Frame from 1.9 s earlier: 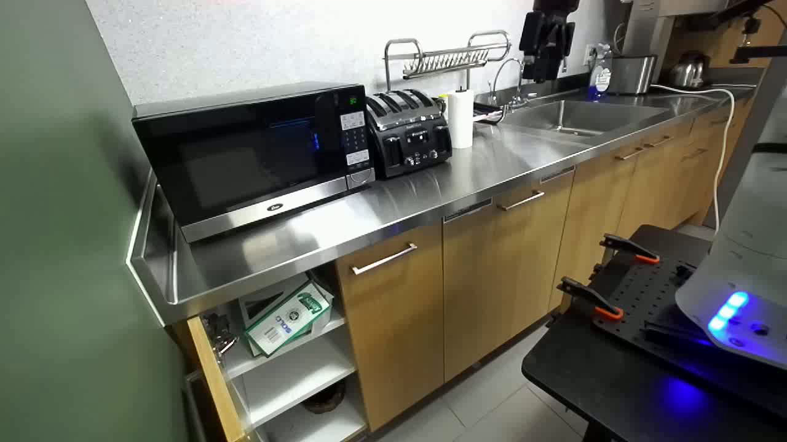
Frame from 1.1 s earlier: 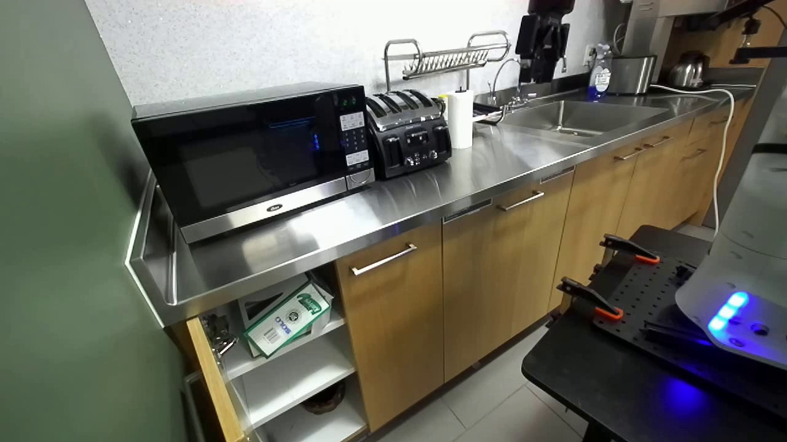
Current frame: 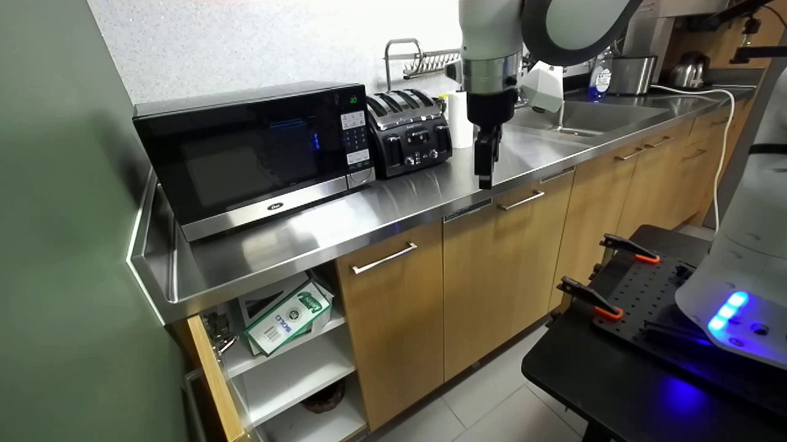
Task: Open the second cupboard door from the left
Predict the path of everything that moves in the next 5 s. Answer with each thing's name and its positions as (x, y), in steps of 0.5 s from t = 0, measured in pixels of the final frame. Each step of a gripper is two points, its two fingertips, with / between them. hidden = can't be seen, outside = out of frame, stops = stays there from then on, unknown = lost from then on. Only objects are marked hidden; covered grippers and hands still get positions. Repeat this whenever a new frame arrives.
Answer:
gripper: (490, 161)/(484, 187) (483, 168)/(480, 203) (472, 181)/(467, 222) (476, 173)/(473, 215) (447, 201)/(460, 242) (432, 220)/(448, 259) (422, 216)/(434, 253) (418, 249)/(425, 283) (414, 251)/(421, 284) (402, 257)/(407, 286) (388, 257)/(391, 287)

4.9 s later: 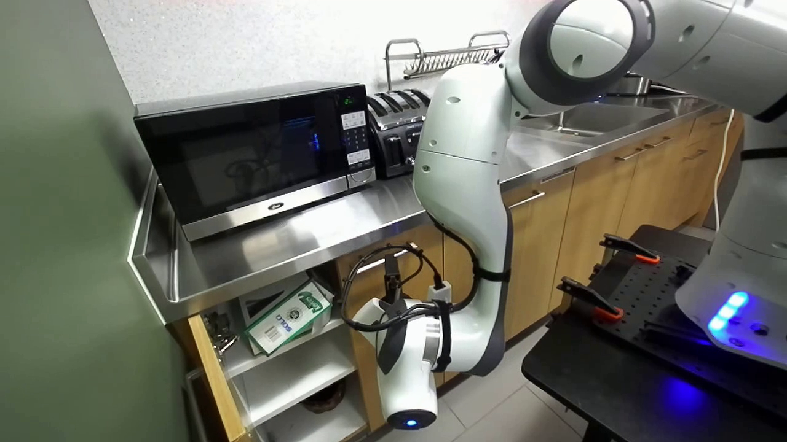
wooden cupboard door with metal handle: (397, 320) (397, 320) (397, 320) (397, 320) (397, 320) (398, 324) (406, 334) (413, 339) (420, 344) stops
gripper: (390, 258)/(393, 287) (380, 254)/(383, 284) (376, 256)/(378, 276) (370, 261)/(371, 270) (369, 262)/(369, 266) (372, 266)/(374, 271) (392, 276)/(394, 281) (428, 288)/(431, 302) (440, 282)/(440, 321) (462, 270)/(447, 317) (458, 270)/(443, 317)

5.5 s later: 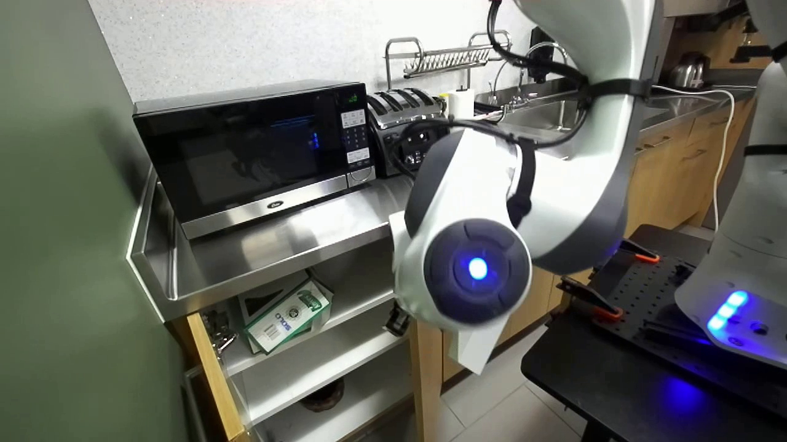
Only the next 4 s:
wooden cupboard door with metal handle: (425, 346) (425, 346) (425, 346) (425, 346) (425, 346) (427, 346) (442, 347) (453, 346) (468, 343)
gripper: (425, 270)/(400, 315) (399, 254)/(372, 294) (386, 255)/(358, 281) (367, 254)/(359, 260) (373, 277)/(373, 277) (397, 285)/(396, 286) (434, 283)/(433, 283) (452, 281)/(452, 282) (488, 265)/(488, 266)

